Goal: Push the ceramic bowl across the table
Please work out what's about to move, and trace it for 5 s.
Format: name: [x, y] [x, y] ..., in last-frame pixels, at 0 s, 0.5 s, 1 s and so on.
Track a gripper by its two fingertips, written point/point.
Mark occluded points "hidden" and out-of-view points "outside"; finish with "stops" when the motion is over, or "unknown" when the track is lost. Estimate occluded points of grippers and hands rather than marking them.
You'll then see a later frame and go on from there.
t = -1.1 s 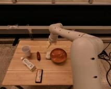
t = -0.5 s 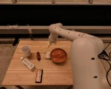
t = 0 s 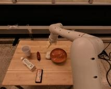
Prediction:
red-brown ceramic bowl: [58, 56] [58, 56] [58, 56] [58, 56] [58, 56] [58, 56] [58, 56] [58, 56] [59, 58] [60, 60] [62, 62]
robot's right gripper: [47, 49]/[54, 45] [47, 49]/[54, 45] [47, 49]/[54, 45] [47, 49]/[54, 45] [48, 50]/[55, 46] [52, 54]/[60, 50] [54, 57]/[62, 53] [55, 60]/[63, 56] [57, 64]/[65, 60] [58, 67]/[67, 62] [59, 70]/[67, 65]

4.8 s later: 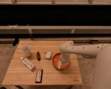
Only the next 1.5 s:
red-brown ceramic bowl: [61, 61] [63, 63] [65, 65] [66, 66]
robot's right gripper: [59, 68]/[67, 64] [59, 73]/[68, 67] [61, 75]/[69, 70] [62, 79]/[70, 74]

